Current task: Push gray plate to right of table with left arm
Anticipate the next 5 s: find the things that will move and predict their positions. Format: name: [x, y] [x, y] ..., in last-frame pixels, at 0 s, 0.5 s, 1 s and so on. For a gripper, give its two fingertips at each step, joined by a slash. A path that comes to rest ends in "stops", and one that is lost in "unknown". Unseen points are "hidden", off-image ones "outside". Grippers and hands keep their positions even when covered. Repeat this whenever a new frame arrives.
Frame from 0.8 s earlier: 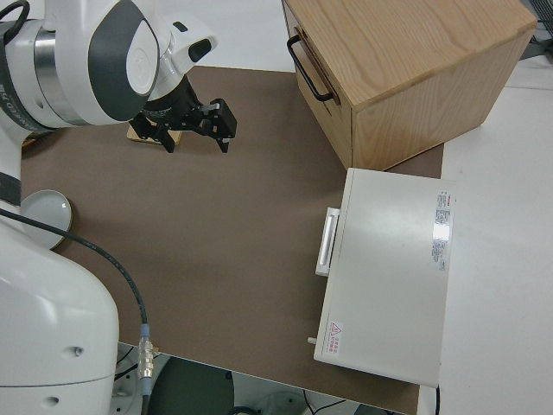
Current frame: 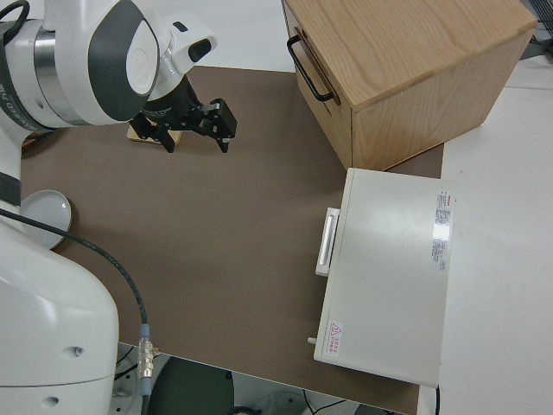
gray plate: [42, 221] [42, 221] [42, 221] [42, 221] [42, 221] [42, 221] [42, 221] [43, 221] [44, 221] [50, 221] [79, 222]
left gripper: outside outside outside outside outside outside [13, 220]/[13, 216] [16, 219]/[16, 215] [20, 218]/[20, 215] [28, 218]/[28, 215] [55, 221]/[56, 217]

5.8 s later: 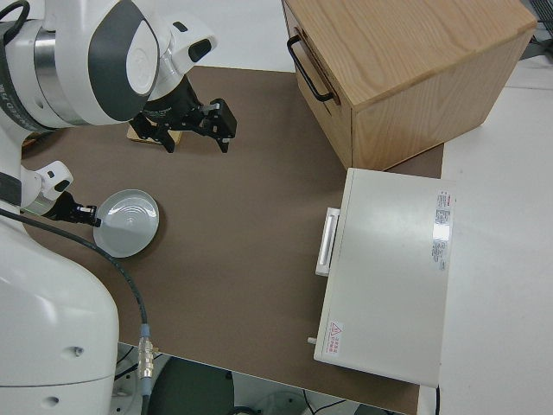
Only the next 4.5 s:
gray plate: [126, 223] [173, 225] [200, 228] [218, 231] stops
left gripper: [99, 226]/[100, 220] [144, 229]/[144, 224] [171, 232]/[171, 227] [188, 235]/[189, 230] [148, 214]/[162, 211] [93, 187]/[124, 186] outside outside outside outside

